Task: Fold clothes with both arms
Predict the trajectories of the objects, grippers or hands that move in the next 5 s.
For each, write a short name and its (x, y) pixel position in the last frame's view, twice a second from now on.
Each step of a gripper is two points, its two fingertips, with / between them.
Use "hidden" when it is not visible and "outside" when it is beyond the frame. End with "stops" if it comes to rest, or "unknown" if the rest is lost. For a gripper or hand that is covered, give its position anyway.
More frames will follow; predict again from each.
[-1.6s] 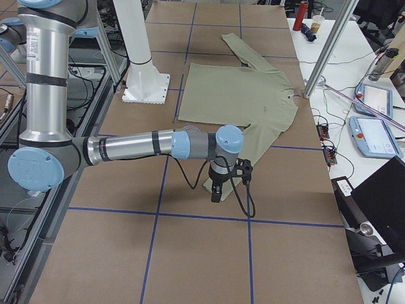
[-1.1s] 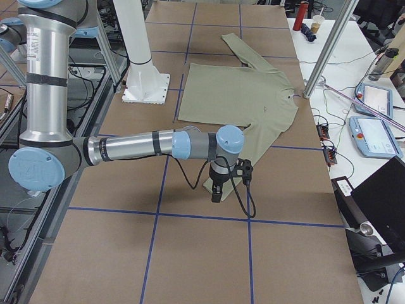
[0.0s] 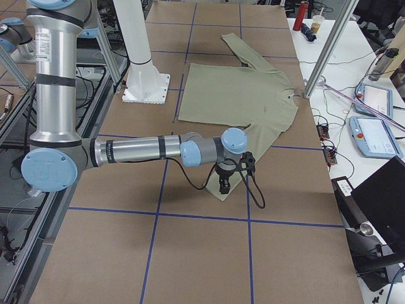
olive green long-sleeve shirt: (240, 104) (240, 104) (240, 104) (240, 104) (240, 104) (240, 104) (240, 104) (240, 103) (241, 101) (241, 98) (239, 94)
robot's right gripper: (220, 171)/(222, 190) (229, 179)/(231, 197) (227, 184)/(226, 202) (222, 190)/(221, 205) (223, 191)/(222, 205) (225, 192)/(223, 204) (223, 195)/(222, 201) (223, 194)/(223, 194) (236, 151)/(236, 151) (257, 93)/(257, 93) (254, 59)/(254, 59)

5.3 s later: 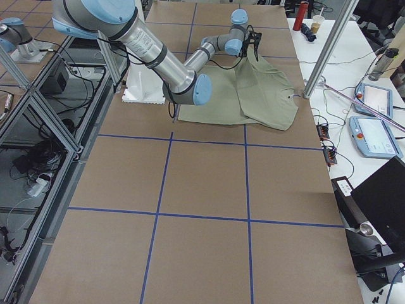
robot's left gripper: (233, 1)/(230, 3) (233, 1)/(230, 3) (232, 5)/(230, 7) (234, 15)/(232, 18) (235, 23)/(234, 26) (234, 29)/(233, 32) (233, 32)/(232, 35) (232, 33)/(232, 36) stops
robot's right gripper: (245, 56)/(245, 56) (241, 56)/(241, 56) (247, 48)/(244, 56) (256, 48)/(250, 61) (258, 74)/(252, 88) (256, 95)/(249, 110) (253, 101)/(246, 116) (253, 101)/(246, 116) (253, 98)/(246, 113) stops

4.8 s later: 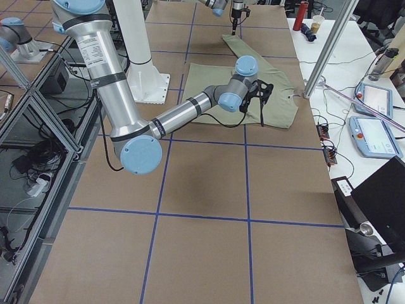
robot's left gripper: (233, 35)/(233, 35) (236, 34)/(235, 34) (247, 35)/(247, 35) (255, 54)/(255, 54) (248, 90)/(248, 91) (248, 100)/(249, 100) (237, 90)/(240, 90) (231, 71)/(232, 71) (224, 58)/(226, 58) stops
robot's right gripper: (253, 95)/(246, 110) (254, 98)/(247, 114) (256, 113)/(249, 129) (252, 124)/(246, 141) (252, 125)/(246, 142) (252, 125)/(246, 142) (250, 118)/(243, 134) (227, 102)/(218, 115) (196, 96)/(187, 107) (186, 106)/(177, 116) (186, 109)/(177, 119)

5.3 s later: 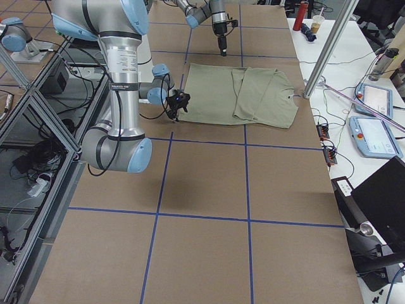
robot's left gripper: (223, 56)/(225, 57) (223, 56)/(225, 57) (222, 56)/(224, 57) (213, 55)/(216, 57) (197, 59)/(201, 63) (192, 60)/(195, 65) (191, 61)/(194, 65) stops
robot's right gripper: (186, 113)/(178, 121) (185, 115)/(180, 120) (183, 117)/(183, 117) (183, 114)/(183, 114) stops

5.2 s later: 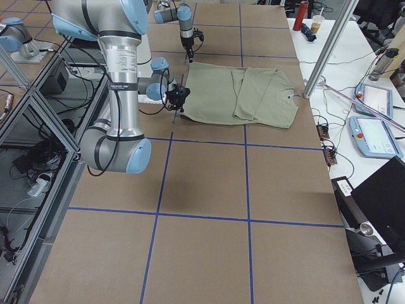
olive green long-sleeve shirt: (238, 96) (233, 94) (228, 93) (229, 94) (237, 95) (244, 95) (247, 96) (249, 96) stops
robot's left gripper: (191, 63)/(191, 63) (186, 58)/(186, 58) (176, 53)/(177, 53) (184, 50)/(184, 50) (213, 56)/(213, 56) (238, 55)/(238, 55) (254, 59)/(254, 59) (260, 60)/(260, 60) (261, 60)/(261, 60) (260, 59)/(261, 61) (264, 54)/(266, 56)
robot's right gripper: (182, 112)/(182, 112) (176, 105)/(175, 105) (168, 102)/(168, 102) (181, 101)/(181, 101) (216, 105)/(216, 105) (246, 111)/(246, 111) (261, 114)/(261, 115) (268, 121)/(268, 121) (269, 120)/(269, 120) (270, 118)/(270, 119) (271, 109)/(269, 114)

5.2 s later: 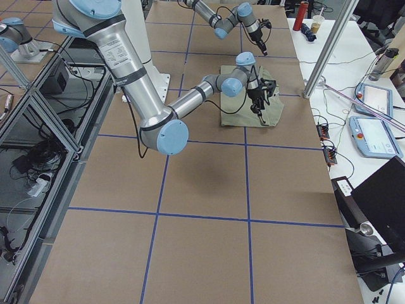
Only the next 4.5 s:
olive green long-sleeve shirt: (250, 97) (250, 97) (250, 97) (250, 97) (250, 97) (249, 97) (228, 103) (207, 109) (198, 111) (198, 111)
robot's left gripper: (264, 54)/(266, 56) (263, 54)/(264, 56) (263, 54)/(264, 56) (263, 54)/(264, 56) (263, 54)/(264, 56) (262, 54)/(264, 56) (252, 51)/(253, 52) (231, 49)/(233, 49) (221, 52)/(224, 52) (215, 58)/(218, 58)
robot's right gripper: (262, 110)/(260, 116) (241, 110)/(236, 118) (231, 116)/(224, 123) (227, 120)/(221, 127) (225, 121)/(222, 125) (224, 120)/(223, 120) (200, 115)/(200, 115) (159, 107)/(158, 108) (149, 109)/(145, 113) (184, 102)/(173, 111)

